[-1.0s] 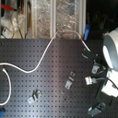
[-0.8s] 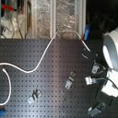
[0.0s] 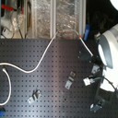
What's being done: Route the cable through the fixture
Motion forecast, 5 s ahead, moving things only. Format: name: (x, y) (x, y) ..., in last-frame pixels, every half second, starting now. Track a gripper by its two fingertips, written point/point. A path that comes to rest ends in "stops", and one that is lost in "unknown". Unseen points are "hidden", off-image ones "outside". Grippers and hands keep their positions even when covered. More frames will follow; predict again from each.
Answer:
robot gripper: (99, 65)/(101, 63) (98, 62)/(100, 60) (95, 57)/(97, 55) (87, 59)/(90, 58) (82, 64)/(85, 63) (82, 71)/(85, 70) (90, 72)/(93, 71) (97, 69)/(100, 67) (98, 64)/(100, 62) (94, 58)/(97, 56) (92, 57)/(95, 55)

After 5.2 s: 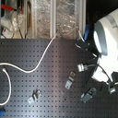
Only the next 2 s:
robot gripper: (92, 58)/(95, 56) (90, 60)/(93, 58) (89, 62)/(91, 60) (87, 61)/(90, 60) (87, 60)/(90, 58)

